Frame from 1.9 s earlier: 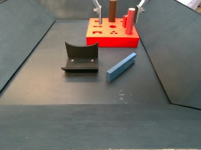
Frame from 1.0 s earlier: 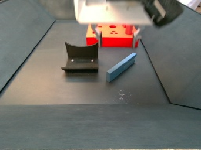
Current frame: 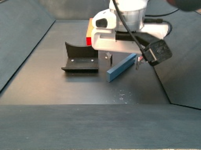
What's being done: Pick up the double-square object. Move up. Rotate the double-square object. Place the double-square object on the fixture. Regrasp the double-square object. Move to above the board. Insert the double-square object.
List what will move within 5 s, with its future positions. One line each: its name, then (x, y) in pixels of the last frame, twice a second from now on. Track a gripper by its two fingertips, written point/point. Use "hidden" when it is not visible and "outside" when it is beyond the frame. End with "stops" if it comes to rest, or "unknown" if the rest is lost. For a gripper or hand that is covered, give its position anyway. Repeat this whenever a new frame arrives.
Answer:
blue double-square object: (121, 67) (121, 67) (122, 68) (123, 67) (123, 62) (126, 52) (129, 44) (130, 44) (130, 45) (130, 44) (132, 43)
gripper: (112, 66)/(135, 68) (112, 68)/(135, 71) (118, 69)/(128, 71) (118, 68)/(128, 70) (118, 63)/(128, 64) (120, 55)/(132, 56) (123, 45)/(135, 46) (124, 44)/(135, 48) (125, 43)/(133, 48) (127, 43)/(132, 49) (129, 43)/(130, 49)

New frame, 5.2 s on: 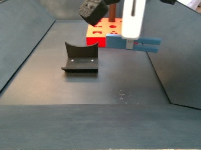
blue double-square object: (133, 43) (133, 44) (133, 44) (133, 45) (132, 45) (130, 55) (128, 65) (127, 70) stops
gripper: (130, 43)/(129, 49) (131, 43)/(127, 49) (133, 44)/(125, 48) (134, 45)/(124, 47) (135, 45)/(123, 46) (133, 55)/(122, 56) (131, 67)/(121, 67) (136, 68)/(113, 70) (139, 57)/(114, 58) (143, 44)/(116, 45) (140, 44)/(118, 51)

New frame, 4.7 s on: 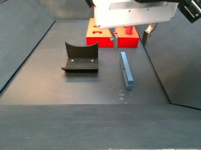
gripper: (142, 44)/(117, 48) (139, 43)/(119, 52) (135, 42)/(123, 54) (131, 41)/(128, 55) (126, 41)/(133, 55) (122, 42)/(137, 54) (119, 43)/(141, 53) (117, 45)/(143, 50) (116, 47)/(143, 48) (116, 51)/(142, 51) (115, 63)/(139, 63)

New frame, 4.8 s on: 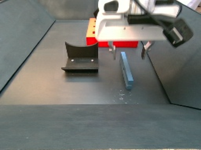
blue double-square object: (127, 70) (127, 70) (127, 70) (128, 65) (130, 56) (132, 42) (133, 28) (119, 22) (105, 17) (92, 14) (82, 14)
gripper: (116, 59)/(140, 58) (115, 68)/(138, 68) (114, 71)/(136, 71) (120, 69)/(130, 69) (121, 58)/(132, 58) (123, 45)/(135, 45) (126, 28)/(139, 28) (112, 21)/(125, 22) (98, 19)/(110, 21) (85, 19)/(97, 21) (75, 15)/(87, 17)

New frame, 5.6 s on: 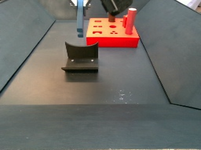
blue double-square object: (80, 16) (81, 28) (81, 40) (83, 47) (86, 48) stops
gripper: (75, 14)/(87, 14) (75, 16)/(87, 16) (76, 36)/(87, 35) (76, 46)/(86, 46) (70, 46)/(92, 46) (66, 32)/(91, 31) (64, 15)/(90, 14) outside outside stops

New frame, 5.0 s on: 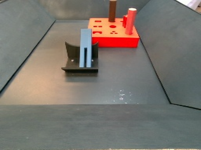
blue double-square object: (86, 48) (86, 48) (86, 48) (86, 48) (86, 48) (86, 48) (86, 45) (87, 38) (92, 23) (96, 7) (98, 0)
gripper: outside outside outside outside (69, 19)/(93, 18) (71, 36)/(93, 34) (78, 43)/(87, 42) (82, 33)/(93, 32) (86, 18)/(98, 17) outside outside

